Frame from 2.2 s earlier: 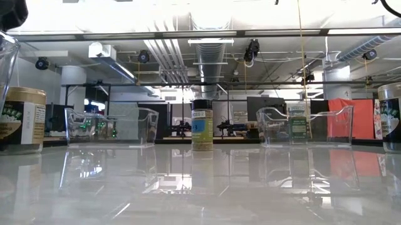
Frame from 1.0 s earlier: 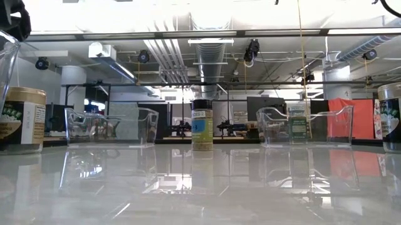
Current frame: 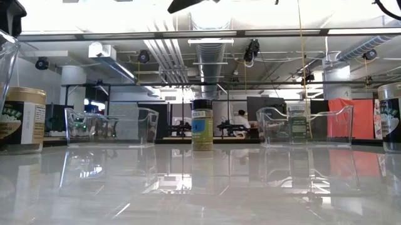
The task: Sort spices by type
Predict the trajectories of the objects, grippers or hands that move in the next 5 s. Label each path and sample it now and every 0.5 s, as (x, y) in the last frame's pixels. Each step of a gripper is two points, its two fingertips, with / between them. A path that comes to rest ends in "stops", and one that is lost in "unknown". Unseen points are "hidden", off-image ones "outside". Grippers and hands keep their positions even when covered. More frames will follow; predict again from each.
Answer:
dark onion seasoning can with yellow lid: hidden hidden hidden hidden hidden hidden hidden hidden hidden (11, 88) (85, 56)
robot's left gripper: (3, 36)/outside outside outside outside outside outside outside outside outside outside (84, 46)/(81, 33)
robot's right gripper: outside/(172, 11) outside/(172, 12) outside/(172, 9) outside/(172, 12) outside/(172, 12) outside/(172, 12) outside/(170, 11) outside/(169, 10) outside/(170, 10) outside/(170, 11) outside

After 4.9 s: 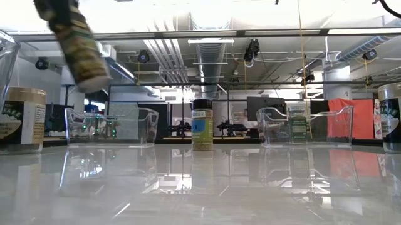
dark onion seasoning can with yellow lid: (81, 51) (116, 85) (129, 101) (132, 108) (135, 116) stops
robot's left gripper: (74, 44)/(71, 29) (116, 73)/(116, 64) (127, 95)/(124, 89) (131, 95)/(130, 88) (136, 92)/(134, 82) (137, 40)/(125, 19) outside (63, 15)/outside (78, 23)/outside (80, 25)/(69, 2) (81, 27)/(71, 3)
robot's right gripper: outside outside outside outside outside outside outside/(210, 16) outside outside/(158, 5) (138, 25)/(157, 51) (128, 64)/(149, 82)

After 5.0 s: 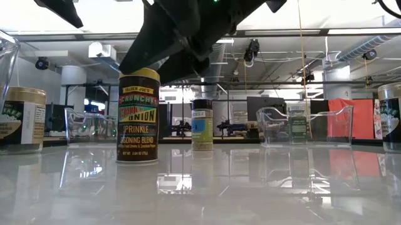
robot's left gripper: (80, 26)/(70, 3) (85, 29)/(77, 8) (88, 32)/(82, 12) (88, 32)/(83, 13) (94, 29)/(100, 7) outside outside outside stops
robot's right gripper: (128, 63)/(150, 81) (126, 78)/(149, 95) (130, 81)/(147, 93) (131, 52)/(145, 67) outside outside outside outside outside outside outside

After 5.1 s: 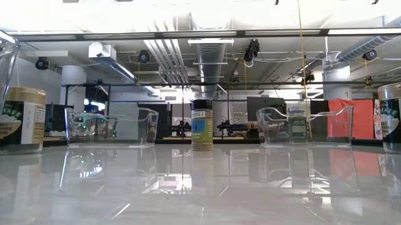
robot's left gripper: outside outside outside outside outside outside outside outside outside outside (171, 12)/(171, 7)
robot's right gripper: outside outside outside outside outside outside outside outside (385, 52)/outside (393, 71)/outside (374, 82)/outside

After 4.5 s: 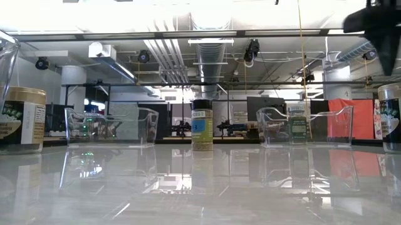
black-labelled spice jar with tan lid: (396, 117) (398, 117) (399, 117) (388, 114) (368, 109) (335, 107) (283, 110) (230, 113) (194, 117) (185, 123) (182, 126)
robot's left gripper: outside (171, 12)/(171, 7) (156, 16)/(153, 13) (140, 24)/(137, 19) (137, 26)/(134, 20) (137, 27)/(133, 21) (116, 42)/(114, 33) (102, 46)/(104, 36) (105, 45)/(110, 36) (109, 46)/(116, 37) (115, 44)/(121, 34)
robot's right gripper: (393, 71)/outside (374, 82)/outside (379, 72)/outside (383, 95)/outside (383, 108)/outside (304, 84)/(333, 84) (236, 82)/(253, 82) (192, 95)/(204, 97) (192, 104)/(199, 106) (184, 112)/(189, 114) (181, 111)/(188, 114)

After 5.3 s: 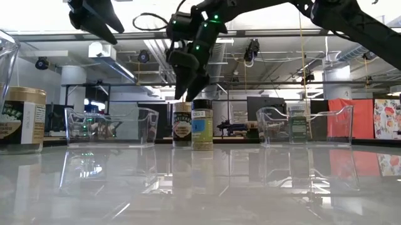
black-labelled spice jar with tan lid: (182, 126) (182, 126) (182, 126) (182, 126) (182, 126) (168, 98) (154, 71) (129, 89) (133, 115) (133, 123) (132, 126)
robot's left gripper: (117, 43)/(122, 33) (147, 53)/(152, 42) (184, 78)/(183, 72) (190, 101)/(189, 96) (190, 112)/(189, 109) (187, 118)/(187, 115) (157, 66)/(154, 59) (130, 78)/(129, 78) (135, 109)/(133, 110) (140, 118)/(138, 118) (141, 117)/(138, 116)
robot's right gripper: (179, 97)/(188, 101) (185, 49)/(196, 59) (208, 8)/(222, 20) (217, 4)/(234, 16) (218, 5)/(234, 16) (217, 5)/(234, 16) (218, 5)/(234, 14) (211, 2)/(226, 11) outside/(225, 4) outside/(227, 1) outside/(227, 1)

